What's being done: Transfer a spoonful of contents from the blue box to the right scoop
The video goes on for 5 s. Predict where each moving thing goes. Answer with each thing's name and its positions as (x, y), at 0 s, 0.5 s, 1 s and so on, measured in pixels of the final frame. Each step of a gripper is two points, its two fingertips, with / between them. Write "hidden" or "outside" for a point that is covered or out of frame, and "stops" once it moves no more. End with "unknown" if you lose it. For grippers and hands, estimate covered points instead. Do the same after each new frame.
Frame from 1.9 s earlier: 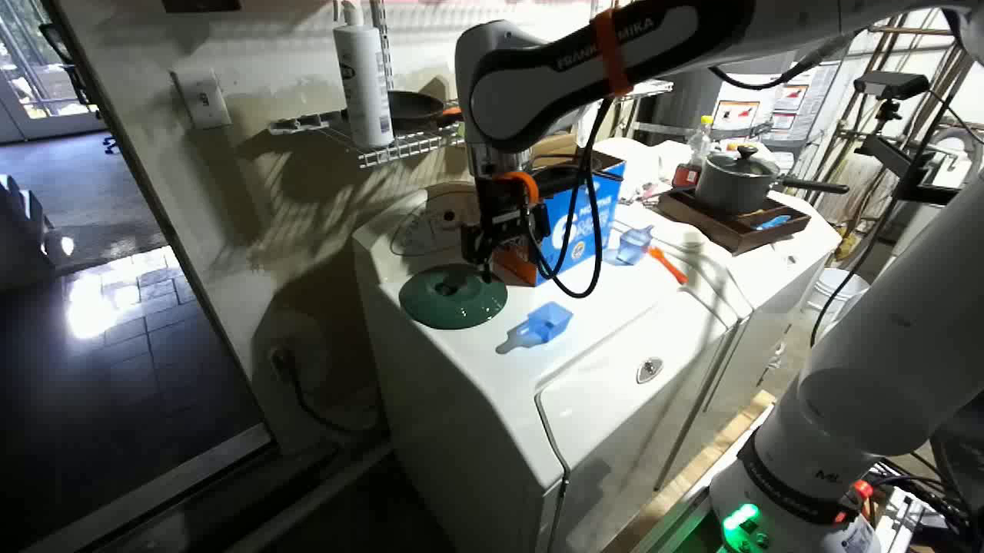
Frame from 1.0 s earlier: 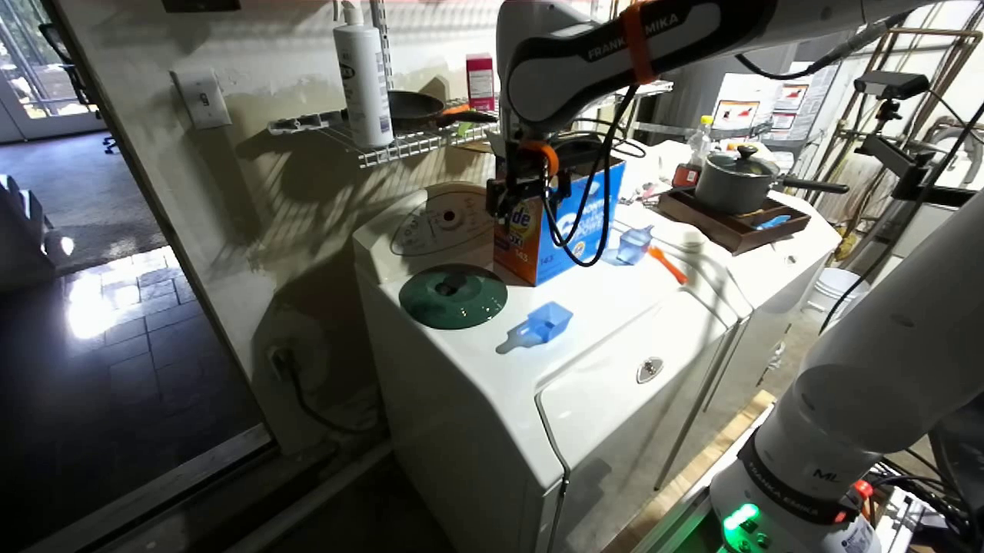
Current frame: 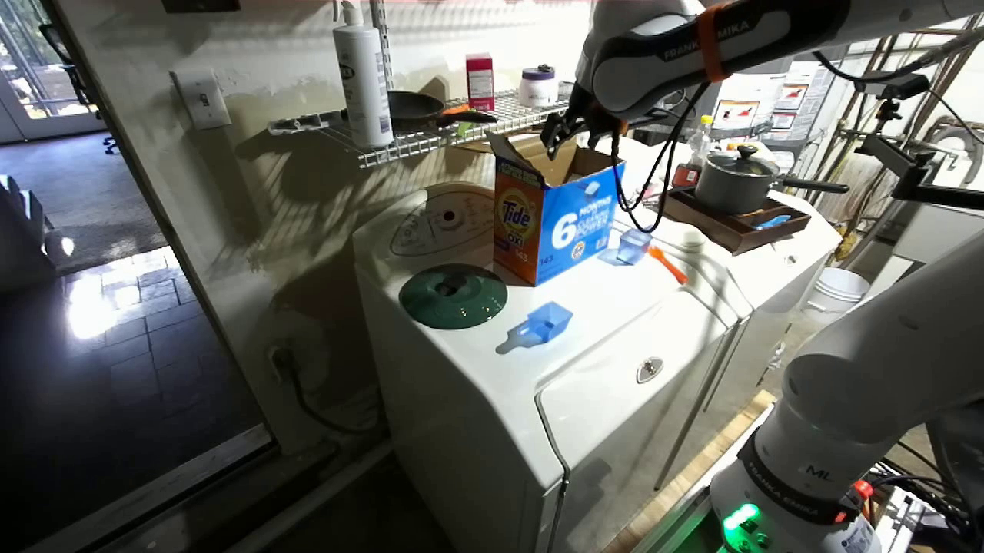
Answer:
gripper: (588, 146)/(551, 156) (595, 147)/(558, 156) (587, 140)/(555, 150) (567, 145)/(541, 154) (561, 160)/(537, 169) (557, 170)/(533, 179) (556, 174)/(529, 182) (557, 176)/(532, 182) (552, 180)/(536, 183) (545, 182)/(542, 183) (539, 183)/(537, 183)

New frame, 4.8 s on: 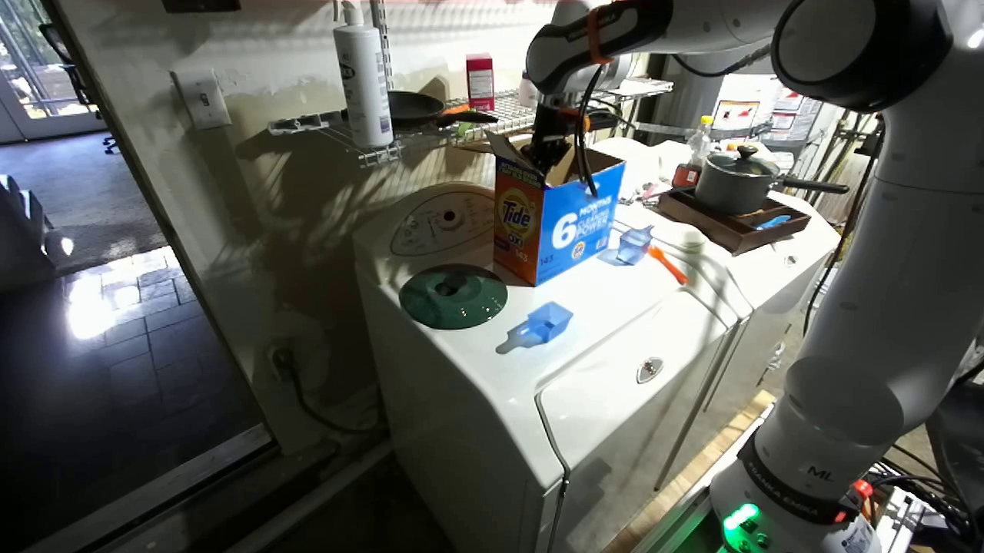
gripper: (540, 183)/(538, 183) (538, 183)/(537, 183) (549, 182)/(548, 183) (549, 183)/(548, 184) (550, 182)/(548, 182) (550, 180)/(549, 181) (556, 175)/(555, 176) (561, 169)/(559, 170) (566, 156)/(565, 157) (569, 145)/(568, 147) (567, 141)/(566, 143)

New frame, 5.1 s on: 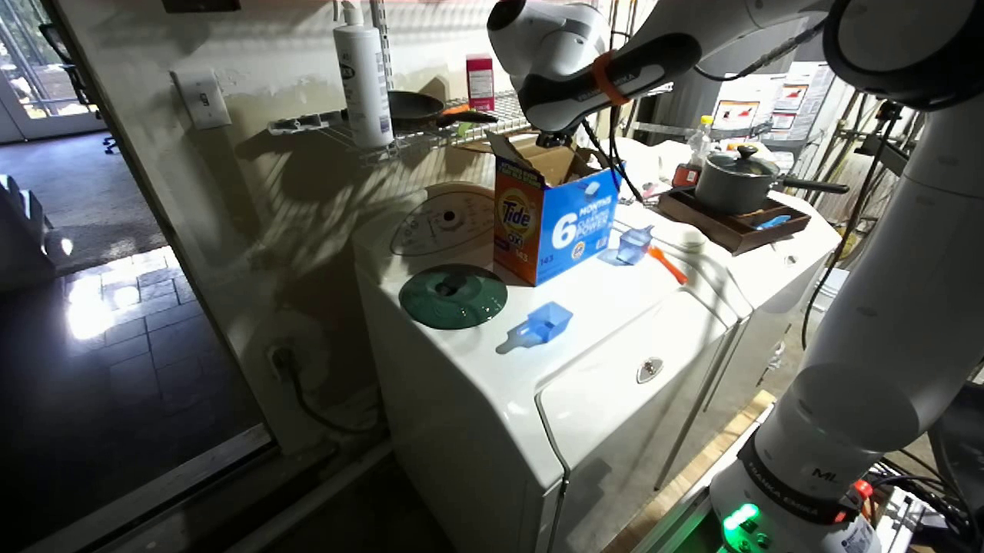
gripper: (567, 140)/(566, 142) (566, 138)/(565, 140) (574, 132)/(574, 134) (582, 124)/(581, 126) (585, 125)/(584, 126) (593, 126)/(592, 128) (597, 131)/(596, 132) (605, 144)/(603, 146) (608, 152)/(607, 154) (600, 164)/(598, 165) (600, 174)/(598, 175)

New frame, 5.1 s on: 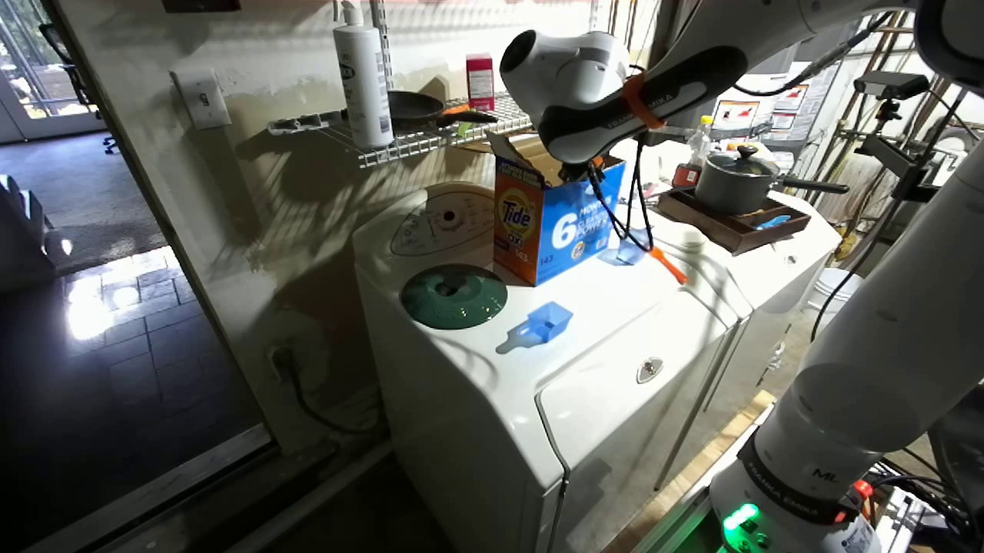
gripper: (600, 175)/(598, 177) (601, 183)/(599, 185) (603, 191)/(601, 192) (604, 194)/(602, 195) (603, 196)/(602, 197) (601, 196)/(600, 197) (603, 200)/(601, 201) (609, 203)/(607, 204) (609, 201)/(608, 202) stops

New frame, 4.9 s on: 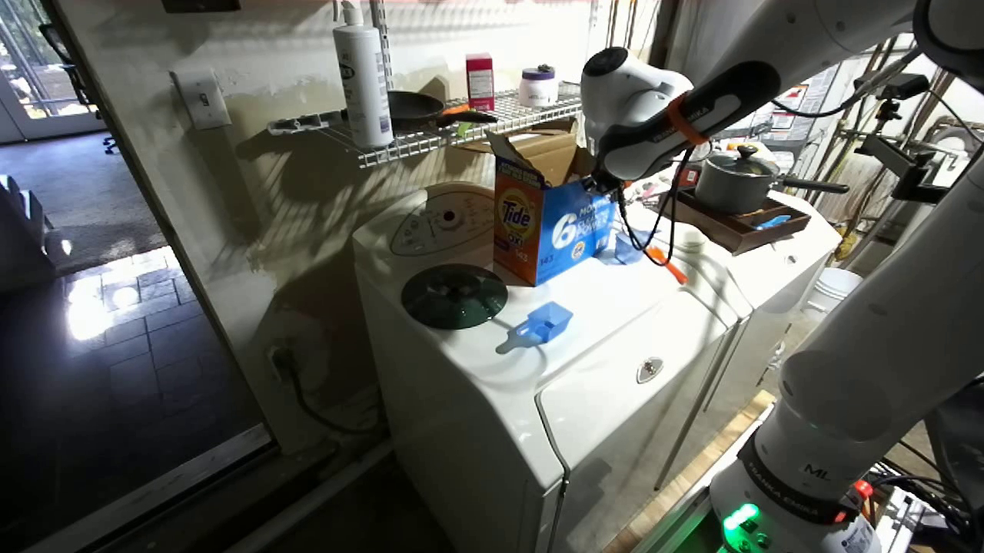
gripper: (613, 198)/(611, 199) (621, 192)/(620, 193) (620, 191)/(618, 191) (619, 192)/(617, 192) (623, 190)/(621, 191) (627, 186)/(625, 187) (625, 182)/(623, 183) (629, 186)/(627, 187) (616, 190)/(614, 191) (604, 205)/(603, 206) (599, 228)/(597, 229)

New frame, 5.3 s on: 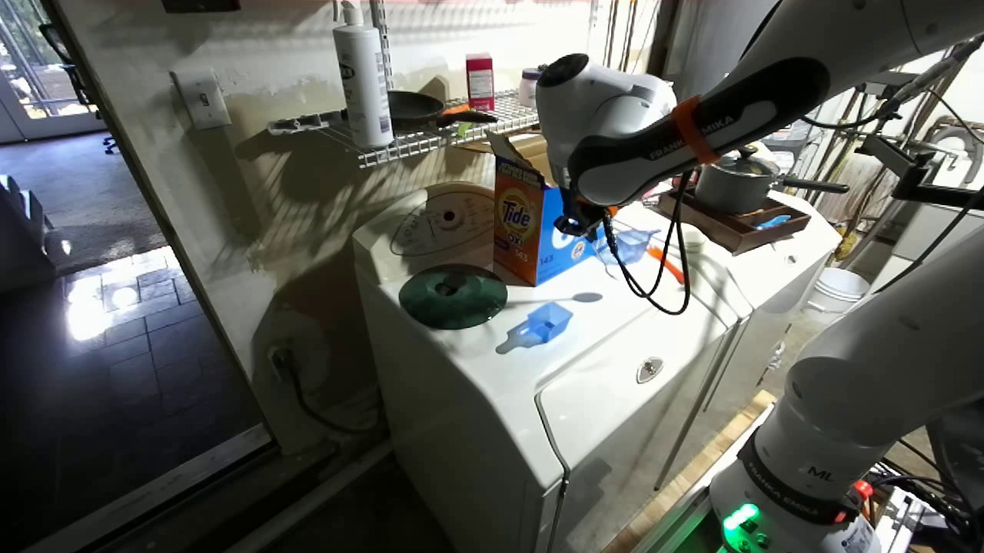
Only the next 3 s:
metal spoon: (593, 233) (588, 254) (583, 266) (580, 275) (584, 287) stops
gripper: (591, 236)/(589, 237) (581, 250)/(580, 251) (574, 261)/(573, 262) (570, 263)/(569, 264) (575, 262)/(559, 277) (580, 251)/(550, 275) (600, 242)/(566, 263)

